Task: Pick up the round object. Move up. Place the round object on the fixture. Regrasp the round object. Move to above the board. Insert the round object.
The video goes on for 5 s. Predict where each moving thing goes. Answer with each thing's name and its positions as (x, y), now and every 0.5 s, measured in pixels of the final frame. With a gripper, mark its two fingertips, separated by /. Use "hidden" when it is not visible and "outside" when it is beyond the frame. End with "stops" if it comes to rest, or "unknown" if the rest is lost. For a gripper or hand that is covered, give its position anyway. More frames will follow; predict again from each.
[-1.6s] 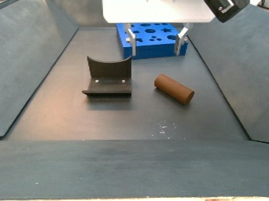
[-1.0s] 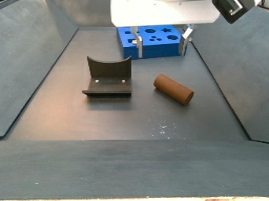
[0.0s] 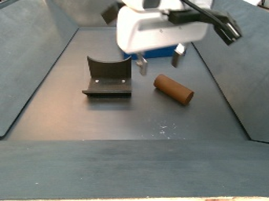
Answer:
brown cylinder: (174, 89) (174, 89) (174, 90) (173, 91) (173, 90) (172, 90) (169, 89) (168, 89) (168, 86) (169, 78) (171, 66)
gripper: (148, 77)/(175, 69) (158, 86)/(184, 79) (159, 94)/(183, 87) (166, 93)/(177, 89) (166, 93)/(177, 89) (165, 91)/(176, 88) (162, 91)/(173, 88) (160, 91)/(171, 88) (161, 90)/(172, 87) (161, 80)/(173, 77) (163, 67)/(175, 64)

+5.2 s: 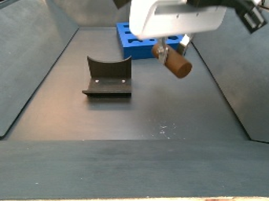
brown cylinder: (172, 60) (176, 43) (175, 27) (157, 26) (141, 25) (127, 26) (115, 26) (108, 25) (107, 24) (108, 37) (109, 59)
gripper: (164, 61)/(176, 58) (167, 43)/(181, 40) (163, 29)/(178, 28) (144, 27)/(161, 28) (129, 26)/(146, 27) (116, 27)/(133, 28) (106, 27)/(123, 28) (97, 27)/(115, 27) (98, 26)/(116, 25) (100, 34)/(116, 34) (101, 60)/(116, 59)

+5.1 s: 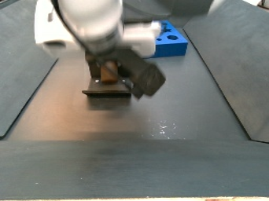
brown cylinder: (109, 63) (109, 70) stops
gripper: (101, 64)/(116, 64) (101, 74)/(115, 73) (91, 68)/(122, 67) (86, 48)/(121, 47) (84, 20)/(120, 19) (88, 5)/(122, 2) (88, 7)/(123, 3) (89, 9)/(123, 4) stops

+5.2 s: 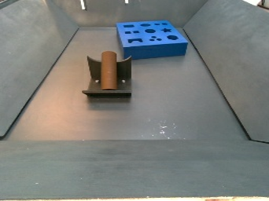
brown cylinder: (109, 70) (109, 70) (109, 70) (109, 70) (109, 70) (109, 70) (109, 70) (109, 69) (113, 60) (118, 36) (122, 12)
gripper: (88, 9)/(124, 5) (87, 8)/(124, 5) (87, 6)/(125, 4) (87, 5)/(125, 3) (91, 22)/(127, 19) (95, 47)/(128, 44) (96, 64)/(127, 62) (102, 70)/(121, 69) (108, 58)/(121, 56) (112, 36)/(126, 33) (114, 11)/(129, 8)

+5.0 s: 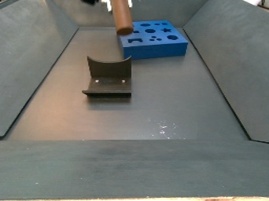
brown cylinder: (122, 12) (126, 0) hidden hidden (145, 0) (145, 0) (145, 0) (145, 0) (144, 0) (144, 4) (146, 12)
gripper: (114, 11)/(129, 8) outside outside outside outside outside outside outside outside outside (140, 7)/(150, 7)

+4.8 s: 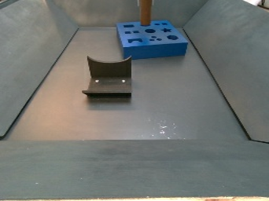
brown cylinder: (146, 10) (147, 15) (149, 17) (150, 17) (150, 18) (151, 20) (153, 26) (154, 28) (153, 30) stops
gripper: (140, 5)/(150, 4) (140, 11)/(150, 11) (144, 13)/(153, 13) (145, 13)/(154, 13) (145, 14)/(155, 14) (147, 19)/(156, 19) (149, 24)/(158, 25) (149, 24)/(158, 25) (148, 26)/(157, 27) stops

